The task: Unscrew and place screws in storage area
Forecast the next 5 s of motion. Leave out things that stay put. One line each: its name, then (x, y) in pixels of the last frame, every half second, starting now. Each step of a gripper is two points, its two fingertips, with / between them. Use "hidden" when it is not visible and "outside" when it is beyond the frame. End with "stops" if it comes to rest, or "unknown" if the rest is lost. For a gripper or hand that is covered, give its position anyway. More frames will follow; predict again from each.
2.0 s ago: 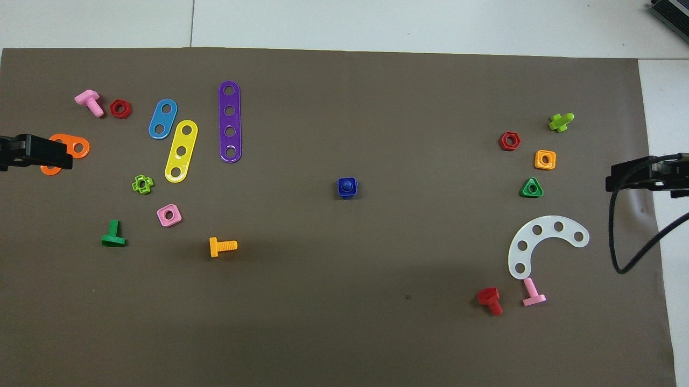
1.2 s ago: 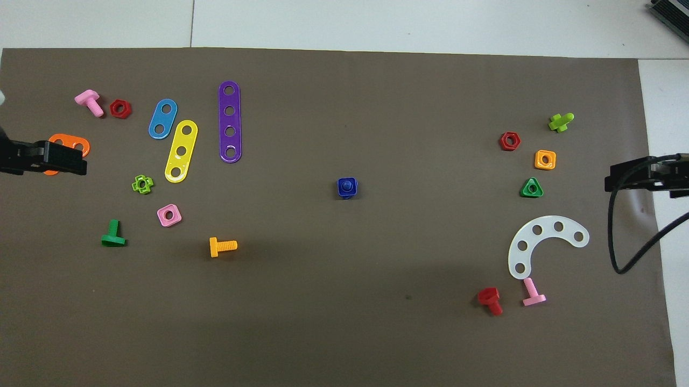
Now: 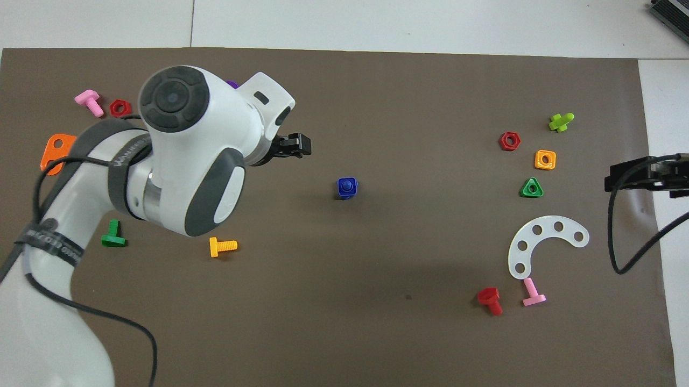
blue square nut: (347, 187) (347, 187) (347, 187) (347, 187) hidden hidden hidden hidden hidden (277, 154) (239, 175)
robot's left gripper: (298, 150)/(254, 154) (351, 168)/(313, 168) (361, 174)/(327, 173) (362, 180)/(331, 178) (360, 180)/(331, 181) (360, 183)/(334, 186) (358, 185)/(336, 188) (356, 186)/(338, 189) (359, 182)/(341, 186) (322, 157)/(304, 164) (231, 172)/(212, 176)

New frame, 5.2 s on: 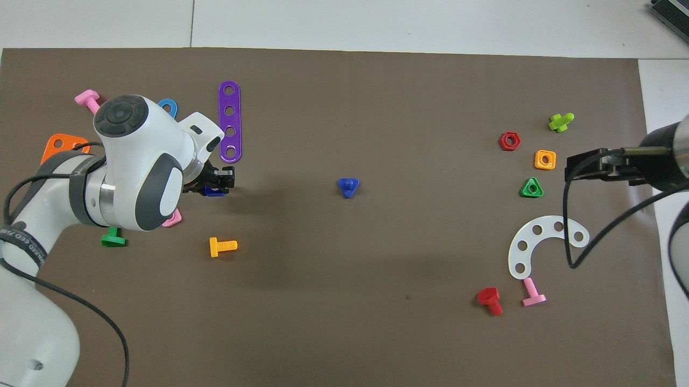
blue square nut: (214, 188) (228, 198) stops
blue triangular-head screw: (348, 188) (348, 188) (348, 188) hidden hidden hidden hidden hidden (494, 166) (498, 175) (499, 187)
robot's left gripper: (225, 186)/(205, 189) (235, 187)/(205, 190) (160, 158)/(119, 163) (84, 160)/(34, 162) (75, 156)/(19, 158) (93, 160)/(37, 161) (85, 158)/(26, 158) (81, 153)/(21, 152) (82, 148)/(21, 147) (88, 150)/(30, 150) (79, 153)/(22, 154)
robot's right gripper: (628, 177)/(567, 174) (459, 161)/(409, 157) (378, 162)/(337, 161) (361, 182)/(328, 183) (361, 185)/(332, 188) (359, 186)/(336, 189) (356, 189)/(341, 190) (367, 173)/(360, 174) (475, 157)/(467, 157) (516, 180)/(509, 180) (508, 187)/(501, 188)

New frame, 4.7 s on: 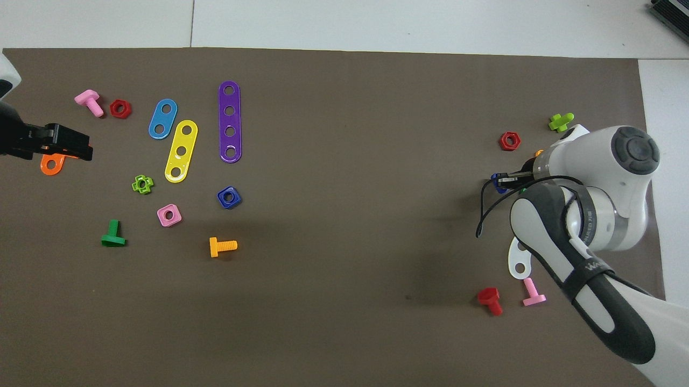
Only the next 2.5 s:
robot's left gripper: (85, 152)/(28, 152) (79, 154)/(22, 155) (71, 157)/(13, 159) (73, 159)/(16, 161) stops
robot's right gripper: (510, 184)/(503, 184) (515, 184)/(496, 185) (573, 155)/(529, 156) (674, 167)/(613, 164) outside/(630, 168) (682, 179)/(618, 176)

